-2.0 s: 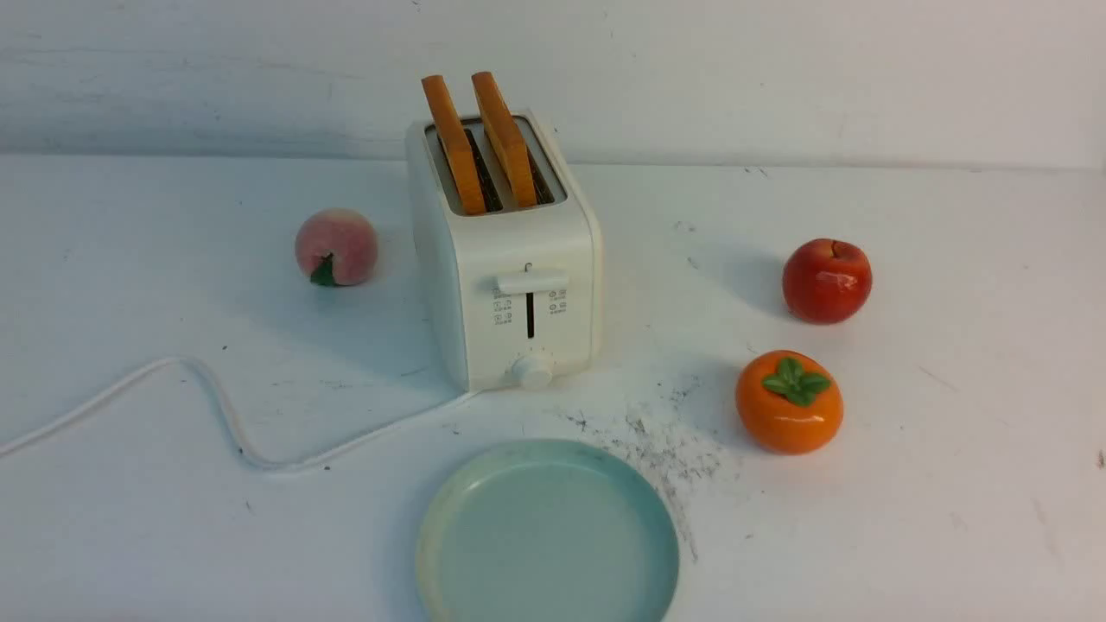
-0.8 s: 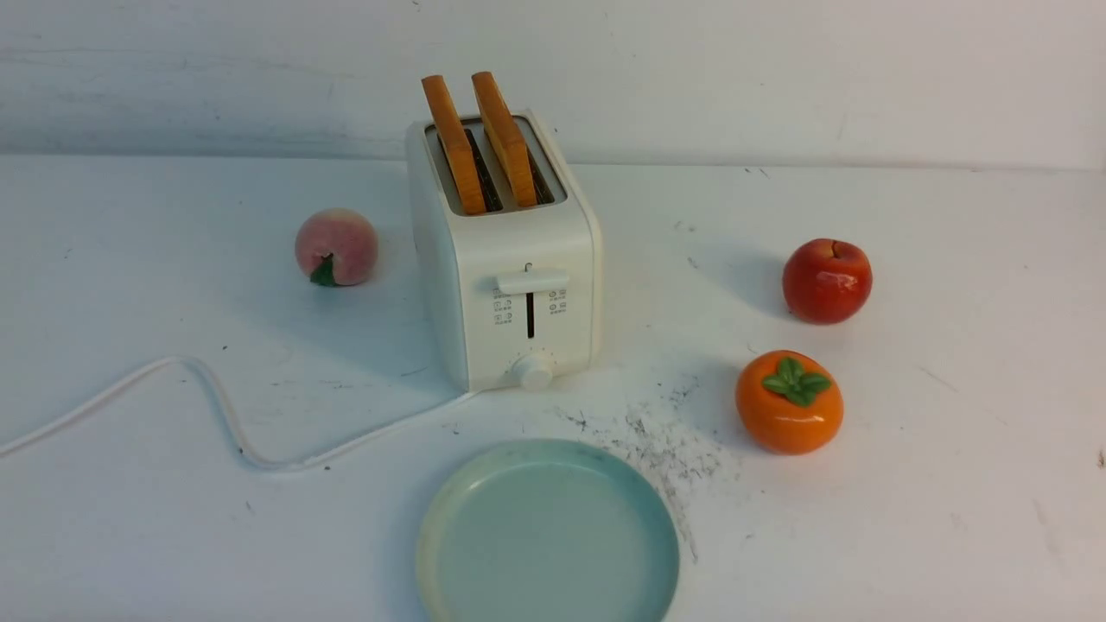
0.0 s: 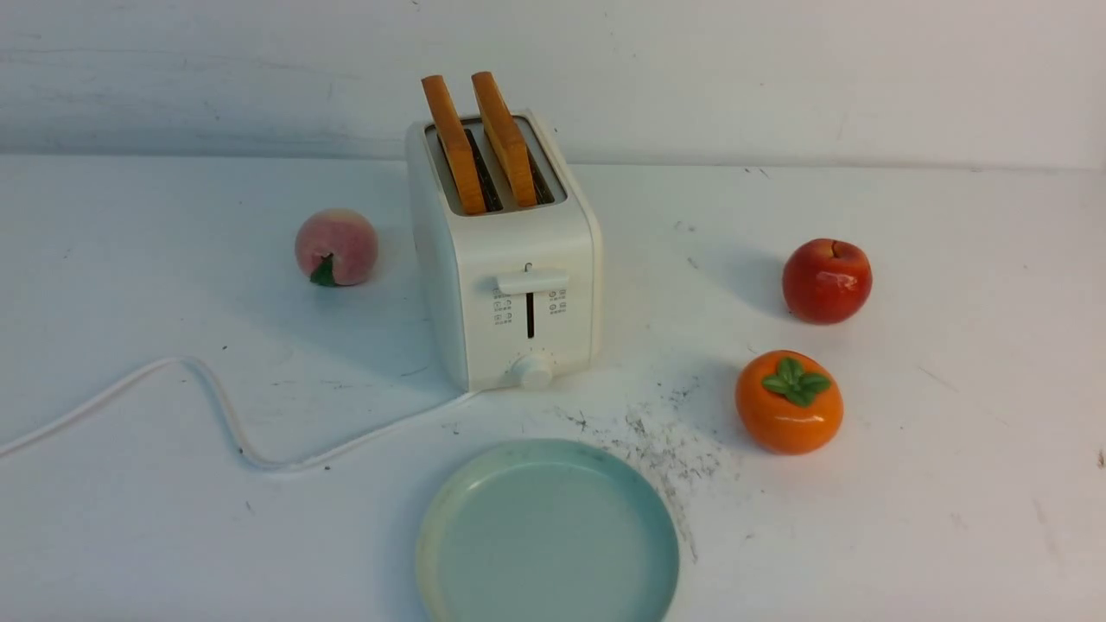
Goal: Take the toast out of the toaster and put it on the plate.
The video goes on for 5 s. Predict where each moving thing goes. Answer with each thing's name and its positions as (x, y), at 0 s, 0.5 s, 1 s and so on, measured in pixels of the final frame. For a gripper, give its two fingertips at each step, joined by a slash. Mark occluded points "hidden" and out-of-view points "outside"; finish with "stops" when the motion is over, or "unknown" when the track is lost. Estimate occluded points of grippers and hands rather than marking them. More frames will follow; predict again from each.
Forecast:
robot's left gripper: outside outside (36, 570)/outside outside (33, 569)/outside (2, 505)/(2, 505) (66, 502)/(66, 502) (129, 544)/(129, 544) (160, 576)/(160, 576) (173, 594)/(173, 594) (173, 595)/(173, 594)
robot's right gripper: outside outside outside outside outside outside (913, 315)/(914, 315) (649, 210)/(651, 209) (493, 122)/(518, 110) (485, 110)/(543, 98) (491, 163)/(544, 148)

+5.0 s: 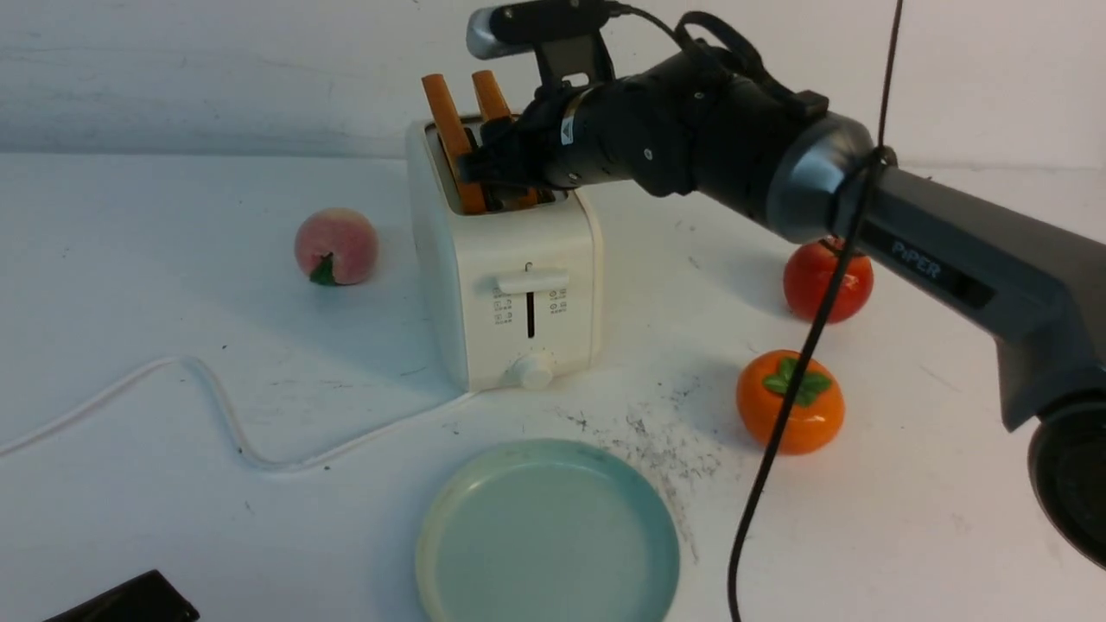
slice of toast: (505, 150) (512, 145) (624, 24) (758, 176) (695, 341) (580, 492) (514, 550) (520, 552) (539, 547) (537, 552) (536, 556)
robot's left gripper: (173, 595)/(173, 594) (173, 595)/(173, 594) (173, 596)/(173, 594) (167, 608)/(168, 606) (151, 607)/(153, 604) (151, 608)/(154, 604) (150, 608)/(154, 604) (144, 603)/(149, 597) (126, 587)/(131, 580) (98, 553)/(103, 545) (181, 416)/(181, 416)
robot's right gripper: (491, 163)/(544, 148) (518, 166)/(531, 162) outside (859, 51)/(881, 44) (623, 528)/(635, 520) (578, 518)/(590, 510) (542, 523)/(555, 516) (529, 543)/(564, 526) (576, 488)/(632, 438) (688, 336)/(734, 304) (823, 149)/(824, 149)

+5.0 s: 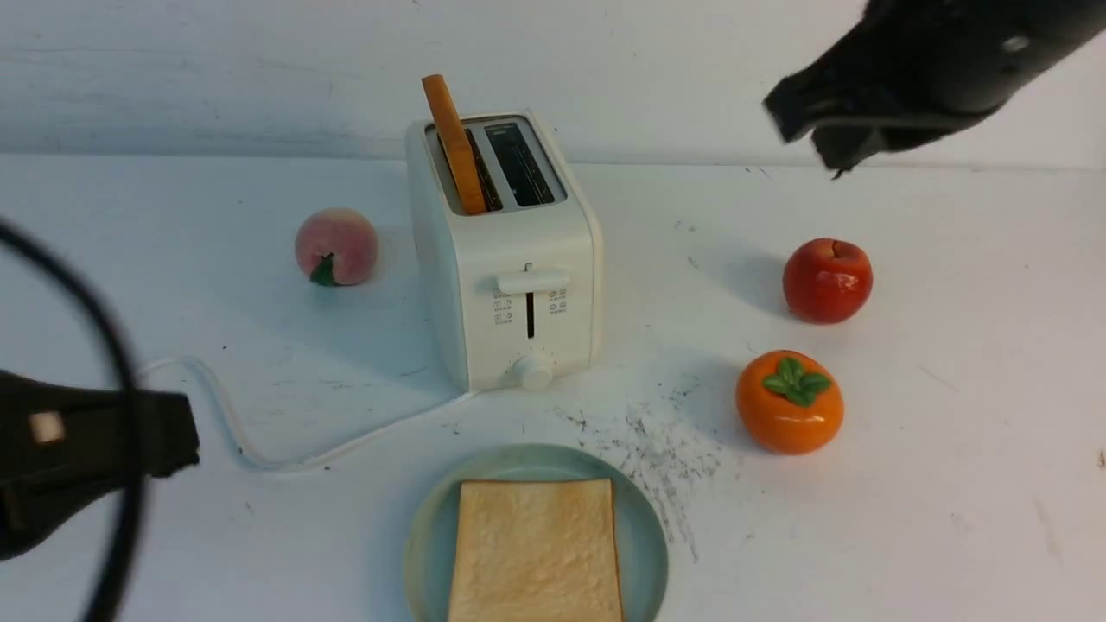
slice of toast: (456, 152) (456, 152) (456, 152) (456, 152) (456, 152) (456, 152) (456, 152) (456, 152) (458, 140) hidden (435, 362)
robot's left gripper: (181, 416)/(181, 416) (297, 331)/(297, 331) (399, 214)/(399, 213) (438, 158)/(502, 145) (456, 127)/(521, 121) (445, 112)/(510, 116) (436, 123)/(497, 134) (450, 169)/(491, 179) outside outside (432, 446)/(454, 451)
robot's right gripper: (823, 149)/(824, 149) outside outside outside outside outside outside outside outside outside outside

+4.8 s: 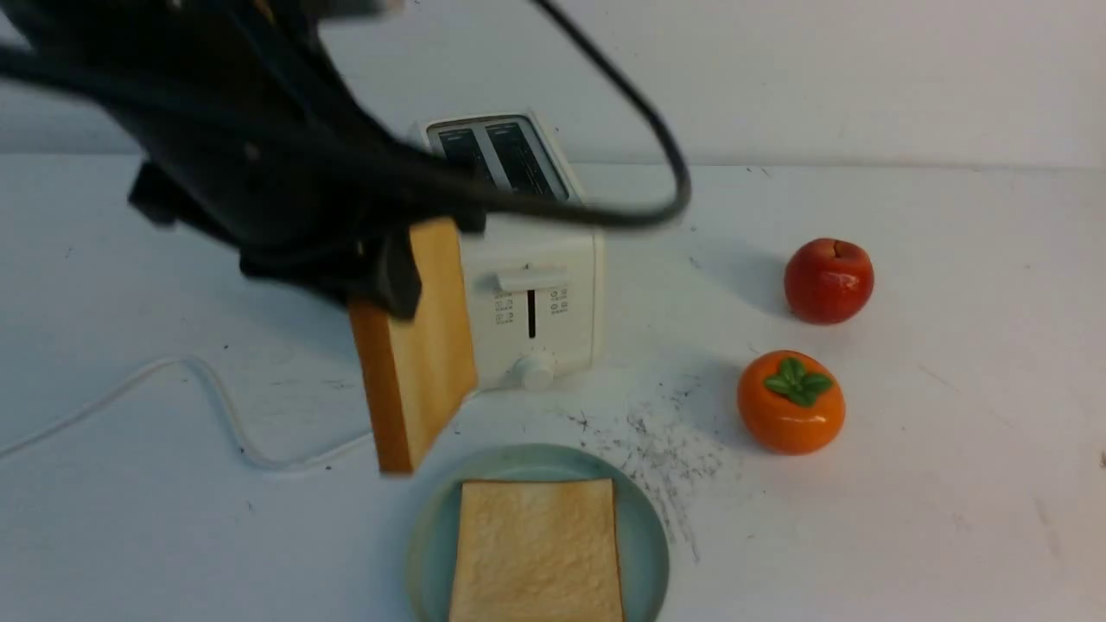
slice of toast: (536, 556) (536, 556) (536, 556) (535, 555) (531, 553) (526, 552) (521, 547) (510, 539) stops
slice of toast: (413, 335) (469, 403) (514, 445) (517, 423) (522, 466) (522, 459) (515, 442) (517, 479) (521, 497) (523, 507) (524, 508)
pale green plate: (536, 549) (536, 549) (536, 549) (536, 549) (534, 549) (527, 545) (518, 540) (508, 529) stops
robot's left gripper: (379, 287)/(403, 287) (493, 429)/(512, 438) (527, 462)/(544, 472) (459, 389)/(475, 401) (526, 466)/(542, 477) (516, 453)/(531, 465) (491, 443)/(507, 454) (513, 479)/(529, 490) (528, 506)/(596, 550) (571, 449)/(655, 496) (676, 276)/(676, 276)

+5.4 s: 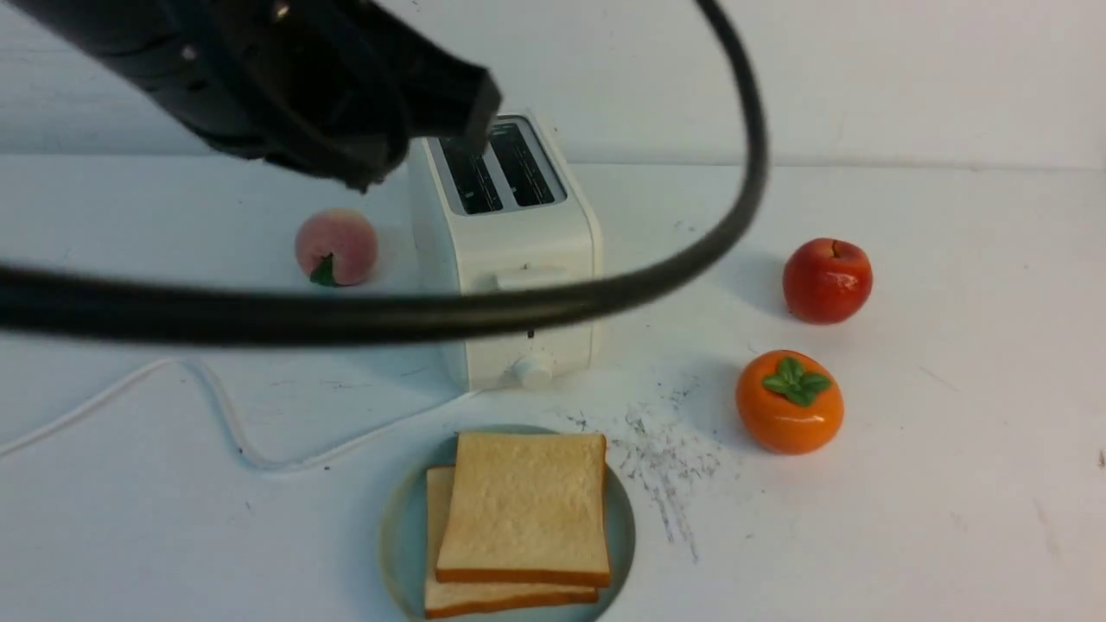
robot's left gripper: (377, 162)/(377, 162) (348, 239)/(348, 239) (370, 259)/(370, 259) (360, 262)/(360, 262) (336, 216)/(336, 216) (310, 213)/(310, 213) (310, 212)/(310, 213) (196, 268)/(197, 268) outside (40, 618)/(41, 619) outside

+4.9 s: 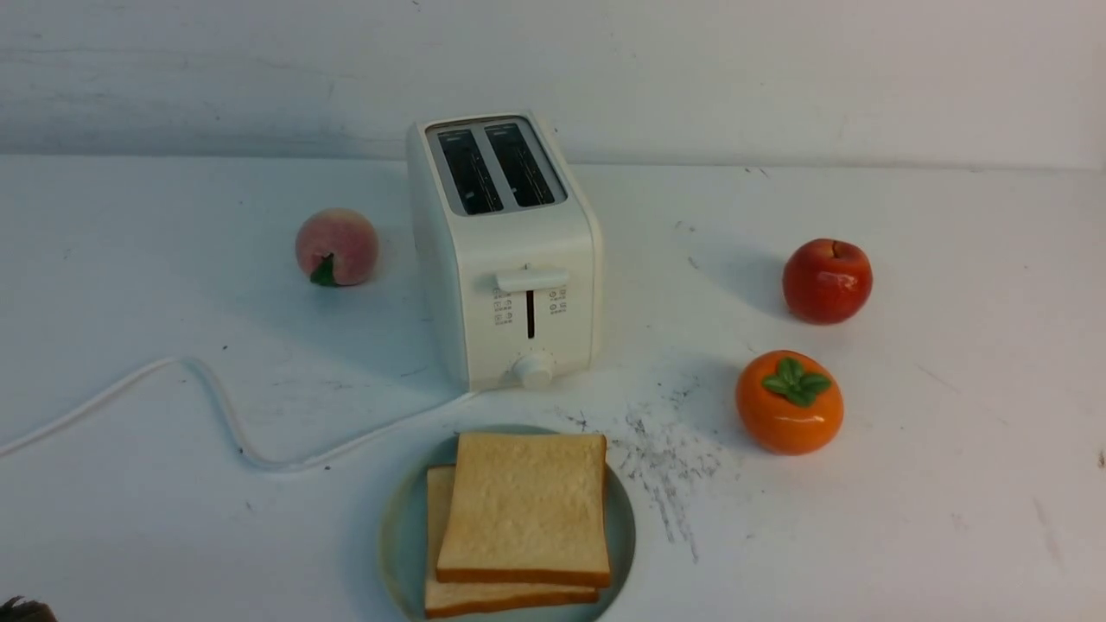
robot's left gripper: outside (59, 582)/(64, 585) outside outside outside outside stops

